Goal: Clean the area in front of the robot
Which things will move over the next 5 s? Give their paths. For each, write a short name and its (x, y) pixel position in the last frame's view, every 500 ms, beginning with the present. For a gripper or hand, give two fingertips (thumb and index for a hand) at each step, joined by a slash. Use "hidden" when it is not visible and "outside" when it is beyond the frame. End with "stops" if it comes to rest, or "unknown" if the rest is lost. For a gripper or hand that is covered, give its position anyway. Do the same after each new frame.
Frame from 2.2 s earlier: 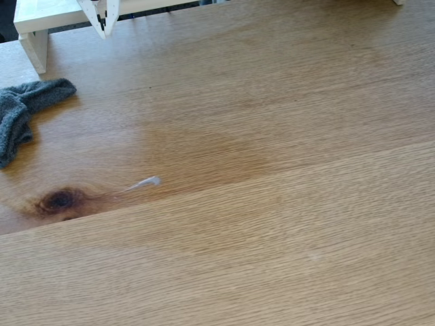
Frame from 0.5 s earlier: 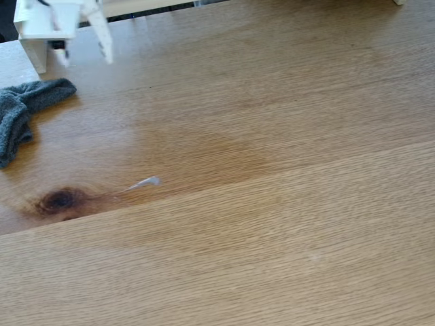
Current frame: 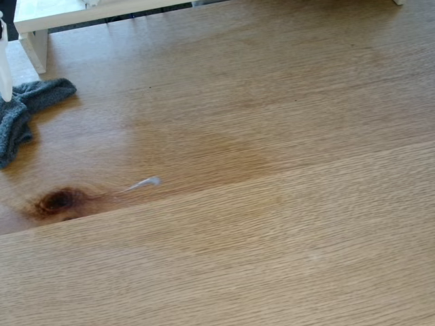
dark gray cloth: (23, 112) (23, 112) (23, 112) (23, 112) (23, 112) (22, 111) (24, 111) (94, 84) (153, 91) (178, 134) (167, 164)
white robot gripper: (0, 103)/(7, 101) (0, 109)/(4, 106) (1, 104)/(7, 100) (13, 82)/(40, 82) (4, 99)/(34, 94) (0, 121)/(14, 116) (0, 128)/(6, 122) (77, 93)/(96, 75) (146, 104)/(168, 78) (175, 152)/(193, 128) (160, 190)/(180, 163)
human hand: outside outside outside outside outside outside (276, 8)/(268, 20) outside outside outside (434, 44)/(434, 75)

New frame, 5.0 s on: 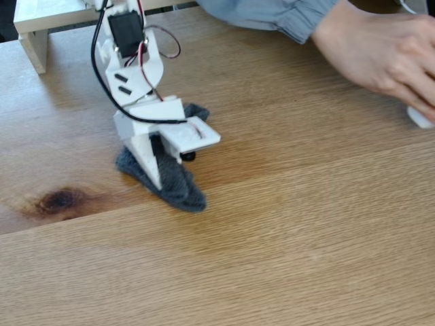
dark gray cloth: (167, 164) (170, 154) (173, 143) (163, 146) (94, 193) (31, 188) (27, 153) (38, 108) (32, 107) (26, 107) (22, 106)
white robot gripper: (160, 190)/(180, 163) (165, 176)/(184, 150) (169, 162)/(187, 136) (152, 164)/(172, 143) (56, 218)/(77, 212) (0, 213)/(0, 211) outside (7, 125)/(26, 118) (33, 110)/(47, 105) (59, 95)/(67, 93) (88, 74)/(92, 72)
human hand: (434, 44)/(434, 75) outside outside outside (376, 51)/(383, 79) (296, 61)/(291, 49) outside outside outside outside outside

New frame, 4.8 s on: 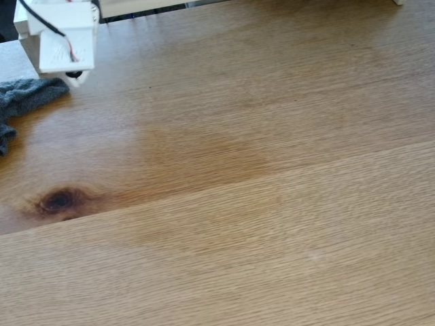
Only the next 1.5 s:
white robot gripper: (75, 86)/(79, 85) (102, 58)/(105, 56) (113, 42)/(117, 39) (115, 37)/(119, 34)

